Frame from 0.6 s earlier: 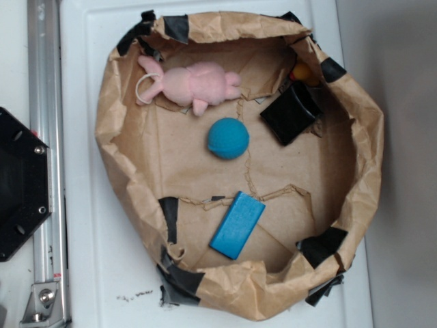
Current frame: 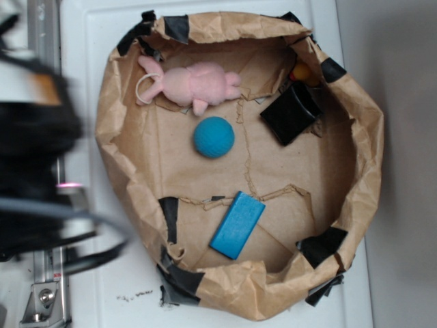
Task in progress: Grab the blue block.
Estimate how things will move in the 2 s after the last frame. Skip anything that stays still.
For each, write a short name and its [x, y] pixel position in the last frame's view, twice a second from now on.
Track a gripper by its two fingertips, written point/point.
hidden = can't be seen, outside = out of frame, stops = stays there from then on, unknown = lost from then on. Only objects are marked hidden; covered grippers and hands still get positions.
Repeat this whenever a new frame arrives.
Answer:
robot's right gripper: [25, 123]/[43, 230] [202, 154]/[250, 221] [216, 214]/[265, 265] [223, 229]/[263, 276] [233, 215]/[261, 253]

